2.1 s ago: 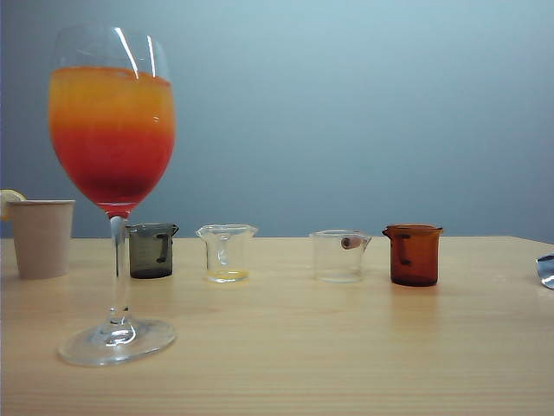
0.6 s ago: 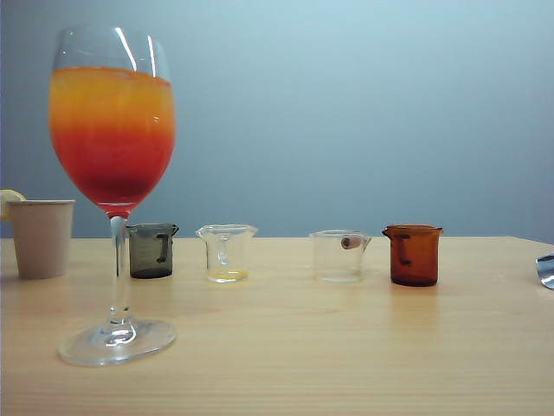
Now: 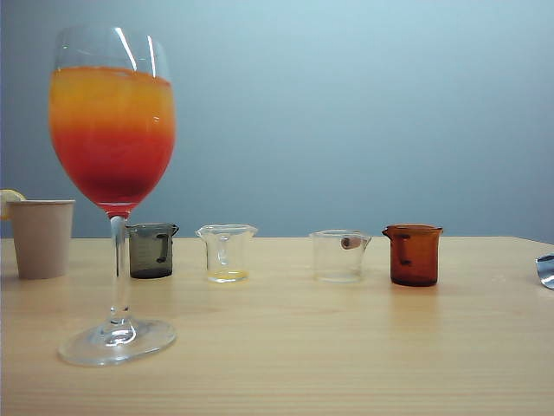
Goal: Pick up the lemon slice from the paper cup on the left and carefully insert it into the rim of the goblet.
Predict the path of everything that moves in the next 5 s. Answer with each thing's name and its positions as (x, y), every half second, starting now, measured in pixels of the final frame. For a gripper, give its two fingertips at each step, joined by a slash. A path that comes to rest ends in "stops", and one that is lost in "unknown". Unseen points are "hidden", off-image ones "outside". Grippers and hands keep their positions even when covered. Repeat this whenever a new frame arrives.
robot's left gripper: outside outside outside outside outside outside/(5, 180) outside/(19, 186) outside/(16, 187) outside/(13, 187) outside/(3, 188) outside/(0, 190)

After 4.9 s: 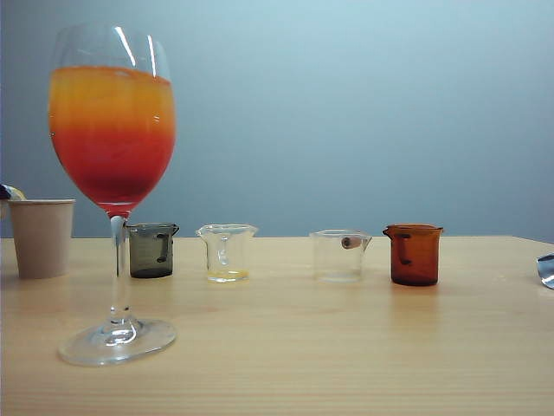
lemon slice: (8, 205) (11, 170) (18, 106) (57, 17) (102, 0) (92, 0) (80, 2) (78, 5) (72, 9) (71, 12) (71, 22)
robot's left gripper: outside/(0, 190) (3, 169)/(5, 168) (7, 87)/(9, 86) outside outside outside outside outside outside outside outside

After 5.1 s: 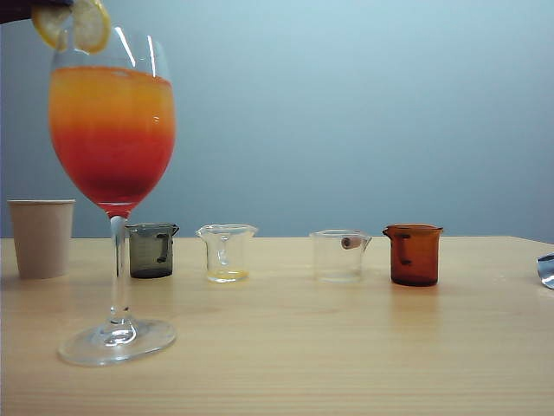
lemon slice: (71, 23) (68, 42) (68, 47) (68, 51) stops
robot's left gripper: outside (66, 7)/(64, 2) (67, 15)/(64, 4) (68, 19)/outside (70, 31)/outside (76, 28)/outside outside outside outside outside outside
robot's right gripper: outside outside outside outside outside outside outside outside outside outside (472, 47)/(472, 47)

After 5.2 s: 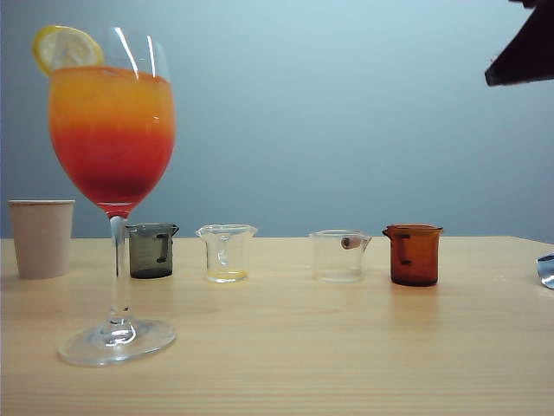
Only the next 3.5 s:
robot's right gripper: (475, 70)/(475, 70) (479, 72)/(479, 72) (479, 72)/(479, 72) (479, 72)/(479, 72) (479, 73)/(479, 73) (479, 72)/(479, 72) outside outside

